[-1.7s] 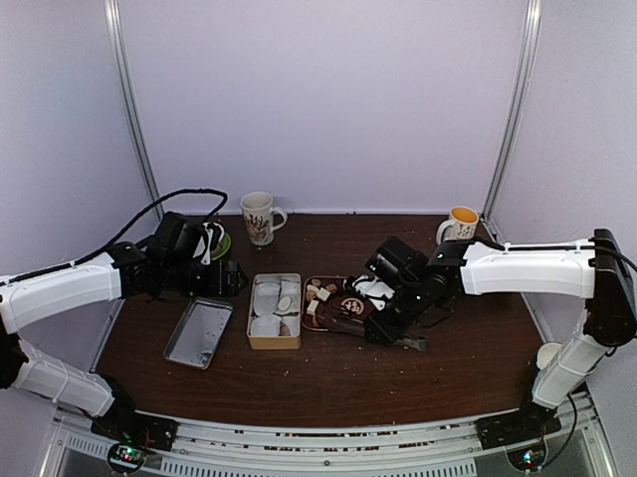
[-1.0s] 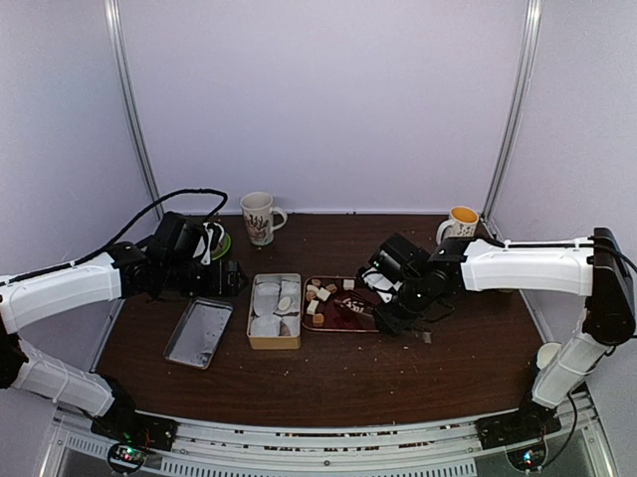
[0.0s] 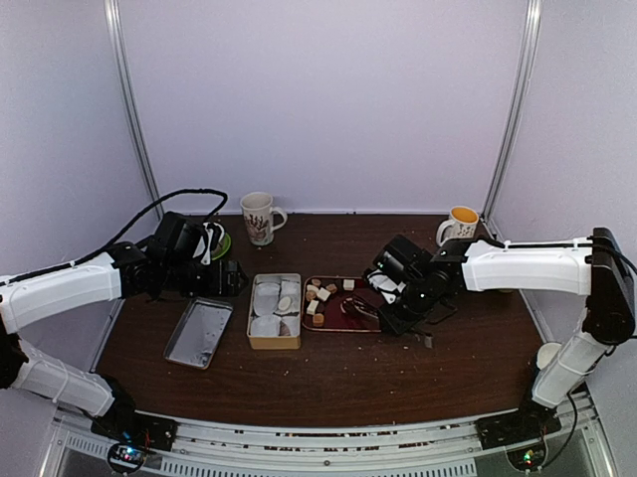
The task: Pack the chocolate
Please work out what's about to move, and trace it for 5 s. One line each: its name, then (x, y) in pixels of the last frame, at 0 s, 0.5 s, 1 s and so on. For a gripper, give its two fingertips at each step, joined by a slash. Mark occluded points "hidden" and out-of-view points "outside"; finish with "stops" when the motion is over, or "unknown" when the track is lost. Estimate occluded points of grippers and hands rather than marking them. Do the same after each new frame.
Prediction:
metal tongs: (386, 321) (366, 311) (327, 297) (307, 294) (309, 294) (329, 285) (353, 300) (373, 316) (377, 323) (374, 328) (367, 334)
round dark chocolate: (346, 306) (322, 291) (284, 272) hidden hidden hidden (264, 301) stops
robot's left gripper: (215, 284)/(247, 282) (215, 284)/(247, 282) (229, 299)/(258, 295) (245, 311)/(270, 306) (248, 320)/(272, 313) (254, 326)/(277, 319) (248, 312)/(273, 306) (218, 274)/(246, 279) (195, 276)/(226, 291) (193, 290)/(223, 311) (184, 288)/(216, 307)
robot's right gripper: (382, 329)/(393, 321) (376, 327)/(382, 323) (317, 299)/(324, 295) (299, 304)/(307, 300) (298, 303)/(311, 296) (321, 291)/(334, 284) (362, 314)/(376, 306) (366, 323)/(382, 316) (371, 330)/(387, 323) (369, 333)/(385, 326) (358, 339)/(374, 332)

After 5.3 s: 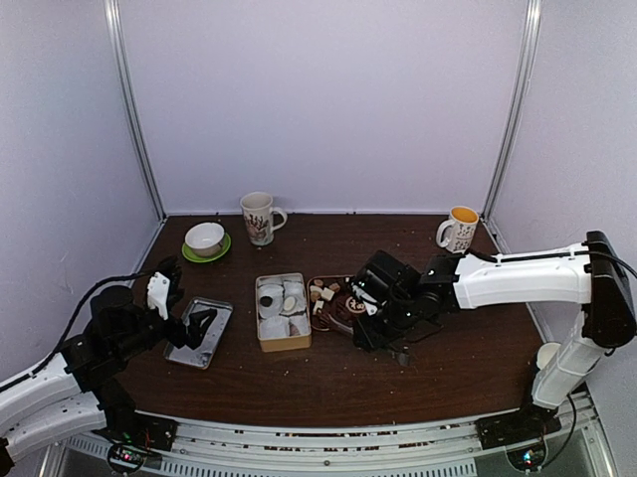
metal tongs: (362, 337) (364, 340) (366, 328) (352, 336) (342, 345) (344, 343) (346, 341) (352, 330) (362, 319) (368, 328) (368, 332)
caramel-brown chocolate: (325, 319) (327, 317) (329, 305) (304, 314) (291, 327) (296, 328) stops
robot's right gripper: (355, 343)/(372, 335) (358, 346)/(370, 340) (360, 333)/(372, 328) (347, 339)/(357, 333) (336, 353)/(346, 345) (339, 350)/(349, 343) (341, 350)/(353, 342) (343, 346)/(356, 336) (356, 321)/(371, 314) (362, 337)/(376, 330) (361, 339)/(375, 331)

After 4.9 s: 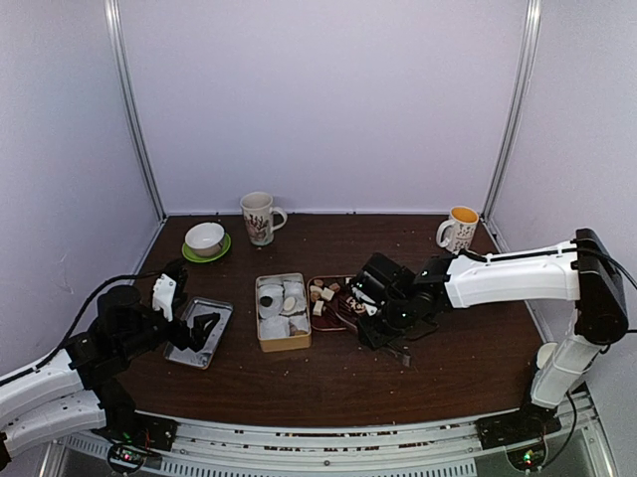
metal tongs: (368, 333) (368, 330) (376, 324) (377, 322) (372, 325) (372, 323) (378, 313) (342, 325) (320, 333) stops
dark chocolate piece: (342, 293) (342, 293) (342, 293) (342, 293) (342, 293) (344, 292) (346, 287) (299, 301) (276, 313) (275, 319) (277, 333)
robot's right gripper: (361, 339)/(375, 331) (360, 337)/(374, 329) (371, 330)/(386, 323) (370, 329)/(387, 322) (366, 331)/(382, 324) (368, 330)/(380, 325) (373, 319)/(383, 315) (337, 332)/(347, 326) (314, 342)/(324, 336) stops

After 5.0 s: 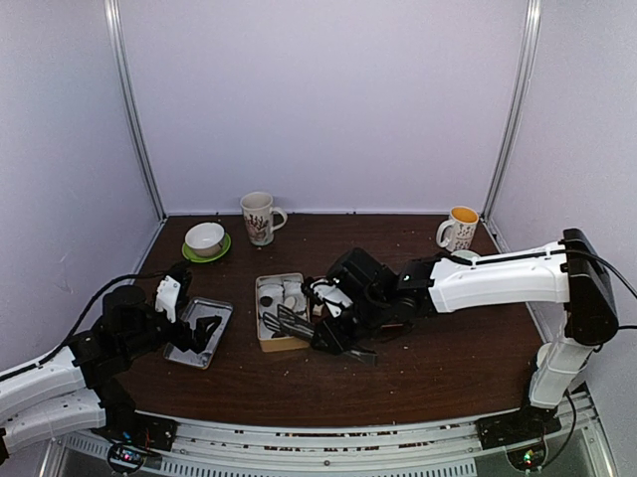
metal tongs: (318, 337) (322, 315) (358, 298) (383, 308) (382, 320) (386, 320) (390, 308) (388, 301) stops
robot's left gripper: (188, 299)/(219, 319) (187, 301)/(219, 319) (187, 301)/(219, 319) (187, 302)/(219, 320) (188, 302)/(219, 321) (188, 298)/(220, 316) (188, 298)/(220, 316) (188, 298)/(220, 316) (189, 299)/(221, 317) (167, 285)/(203, 291) (150, 297)/(180, 292)
robot's right gripper: (312, 346)/(325, 338) (317, 325)/(329, 317) (351, 303)/(365, 298) (376, 310)/(390, 306) (374, 326)/(390, 322) (375, 325)/(396, 322) (383, 314)/(404, 312) (379, 298)/(399, 296) (368, 305)/(401, 301) (370, 278)/(408, 274) (370, 276)/(407, 271)

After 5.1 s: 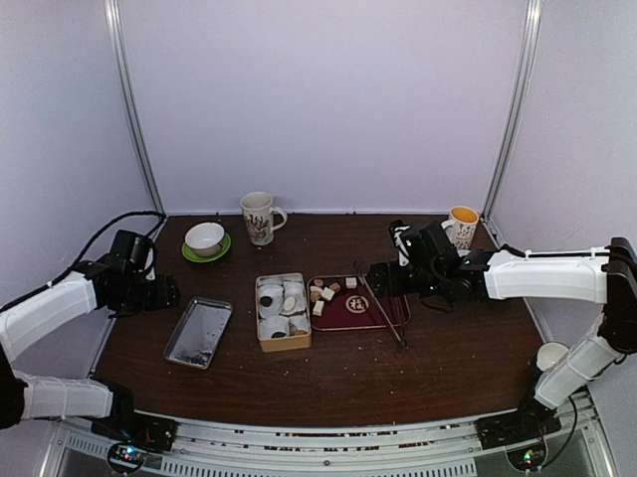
metal tin lid: (199, 333) (199, 333) (199, 333) (206, 325) (212, 292) (250, 269) (276, 267) (285, 266) (287, 268) (292, 280) (322, 281)
robot's left gripper: (153, 300)/(180, 296) (171, 315)/(187, 314) (174, 327)/(185, 326) (183, 325)/(184, 325) (186, 292)/(186, 292) (223, 270)/(223, 270) (254, 270)/(254, 270) (262, 266)/(263, 266) (262, 266)/(266, 264) (254, 268)/(265, 264) (250, 273)/(263, 269)
robot's right gripper: (369, 276)/(407, 270) (368, 273)/(405, 268) (370, 274)/(407, 269) (373, 272)/(409, 266) (365, 273)/(398, 268) (339, 283)/(361, 280) (313, 293)/(327, 292) (305, 285)/(314, 286) (307, 283)/(311, 284) (315, 290)/(318, 290) (343, 289)/(346, 290)

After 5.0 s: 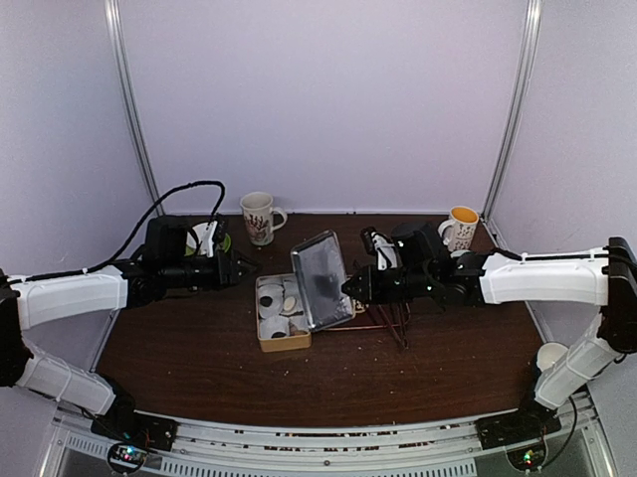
metal tin lid: (322, 281) (362, 259) (336, 324) (344, 370) (344, 374) (344, 376) (344, 376) (343, 378) (334, 349) (333, 310) (301, 262)
robot's left gripper: (250, 273)/(263, 269) (247, 279)/(260, 276) (244, 281)/(258, 278) (244, 281)/(258, 278) (238, 284)/(252, 281) (230, 282)/(244, 281) (226, 286)/(241, 285) (224, 289)/(239, 287) (223, 287)/(238, 285) (231, 283)/(245, 281) (248, 261)/(254, 256)
robot's right gripper: (343, 289)/(346, 290) (381, 260)/(386, 259) (364, 279)/(367, 277) (353, 295)/(361, 287) (343, 340)/(354, 332) (318, 383)/(328, 374) (320, 397)/(330, 389) (323, 397)/(326, 395) (322, 359)/(322, 358) (327, 311)/(327, 311) (301, 253)/(301, 253)

